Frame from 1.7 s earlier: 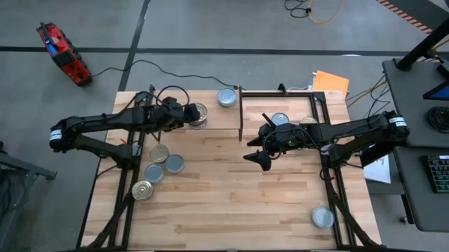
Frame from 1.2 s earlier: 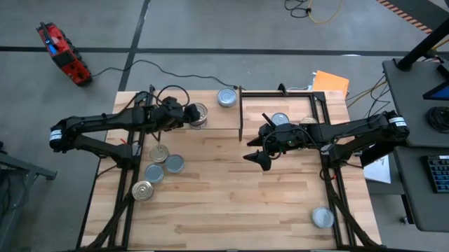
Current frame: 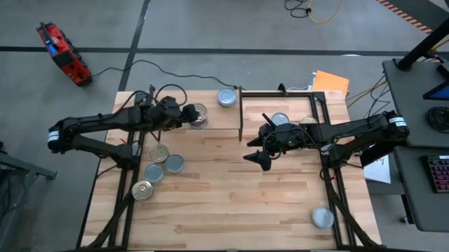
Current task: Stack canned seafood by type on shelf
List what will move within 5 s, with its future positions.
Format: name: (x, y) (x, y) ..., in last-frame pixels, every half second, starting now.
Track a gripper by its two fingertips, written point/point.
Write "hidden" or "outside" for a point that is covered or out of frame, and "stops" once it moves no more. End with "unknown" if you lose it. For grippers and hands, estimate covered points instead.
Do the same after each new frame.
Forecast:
robot's left gripper: (188, 117)/(199, 113) (181, 114)/(193, 112) (191, 125)/(201, 129) (195, 148)/(202, 154) (186, 174)/(186, 174) (181, 174)/(181, 174) (172, 172)/(172, 172) (175, 171)/(175, 171) (196, 182)/(196, 182) (204, 193)/(204, 193) (200, 187)/(200, 187)
robot's right gripper: (244, 157)/(247, 145) (244, 157)/(247, 146) (259, 160)/(263, 154) (289, 171)/(289, 170) (307, 194)/(307, 194) (300, 189)/(300, 189) (298, 186)/(298, 186) (298, 186)/(298, 186) (298, 186)/(298, 186) (297, 185)/(297, 185) (288, 181)/(288, 181)

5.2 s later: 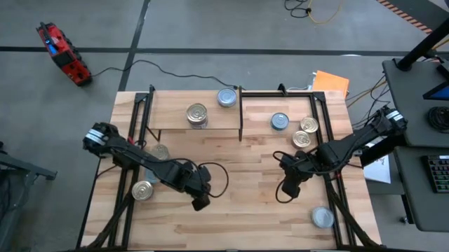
robot's left gripper: (201, 189)/(201, 189) (203, 188)/(203, 188) (203, 183)/(203, 183) (212, 201)/(212, 201) (205, 202)/(205, 202) (196, 193)/(196, 193) (191, 198)/(191, 198) (192, 201)/(192, 201) (193, 204)/(193, 204) (196, 198)/(196, 198) (192, 201)/(192, 201)
robot's right gripper: (286, 180)/(286, 180) (284, 177)/(284, 177) (284, 177)/(284, 177) (284, 177)/(284, 177) (267, 181)/(267, 181) (239, 182)/(239, 182) (222, 188)/(222, 188) (220, 184)/(220, 184) (215, 183)/(216, 183) (215, 192)/(215, 192) (225, 197)/(225, 197)

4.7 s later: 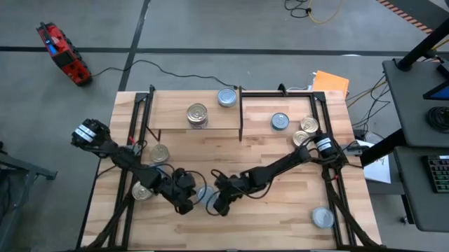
robot's right gripper: (217, 200)/(217, 200) (226, 196)/(226, 196) (218, 192)/(219, 192) (217, 194)/(224, 190) (214, 197)/(222, 191) (214, 197)/(222, 192) (213, 199)/(222, 192) (213, 199)/(222, 193) (212, 199)/(221, 192) stops

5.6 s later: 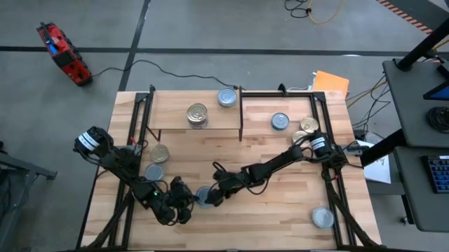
silver can: (205, 197) (205, 196) (207, 192) (216, 172) (230, 119) (233, 96) (231, 95) stops
robot's left gripper: (197, 199)/(197, 199) (197, 198)/(197, 198) (194, 196)/(194, 196) (192, 183)/(192, 183) (198, 162)/(198, 162) (196, 150)/(196, 150) (195, 145)/(195, 145) stops
robot's right gripper: (205, 203)/(213, 198) (207, 202)/(212, 198) (211, 196)/(214, 194) (220, 177)/(223, 174) (235, 115)/(238, 115) (234, 92)/(236, 94) (227, 89)/(229, 91) (228, 95)/(231, 97) (228, 94)/(233, 96) stops

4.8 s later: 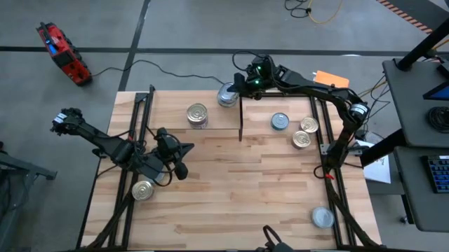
robot's left gripper: (194, 145)/(194, 145) (194, 144)/(194, 144) (194, 144)/(194, 144) (194, 144)/(194, 144) (194, 144)/(194, 144) (194, 143)/(194, 143) (194, 144)/(194, 144) (192, 152)/(192, 152) (162, 160)/(162, 160) (157, 169)/(157, 169) (158, 162)/(158, 162)
robot's right gripper: (227, 91)/(234, 95) (226, 89)/(233, 93) (225, 90)/(233, 93) (224, 89)/(233, 92) (224, 90)/(233, 93) (225, 91)/(234, 91) (227, 88)/(235, 85) (241, 104)/(246, 99) (245, 108)/(249, 103) stops

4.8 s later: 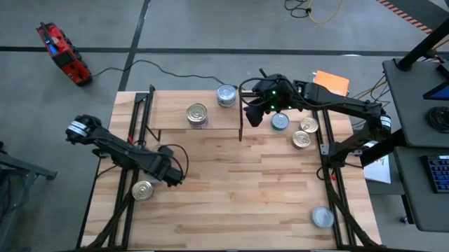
gold pull-tab can: (159, 153) (159, 153) (159, 152) (159, 151) (159, 151) (161, 152) hidden (193, 177) (197, 177) stops
robot's left gripper: (159, 165)/(159, 165) (157, 163)/(157, 163) (175, 172)/(175, 172) (157, 160)/(157, 160) (157, 157)/(157, 157) (162, 159)/(162, 159) (178, 166)/(178, 166) (194, 182)/(194, 182) (198, 184)/(198, 184) (189, 180)/(189, 180) (190, 184)/(190, 184)
robot's right gripper: (244, 110)/(248, 106) (245, 110)/(248, 106) (245, 110)/(248, 107) (245, 112)/(247, 109) (245, 113)/(247, 110) (245, 112)/(247, 110) (246, 114)/(248, 111) (262, 128)/(264, 126) (261, 158)/(263, 155) (244, 176)/(245, 175) (244, 169)/(246, 168)

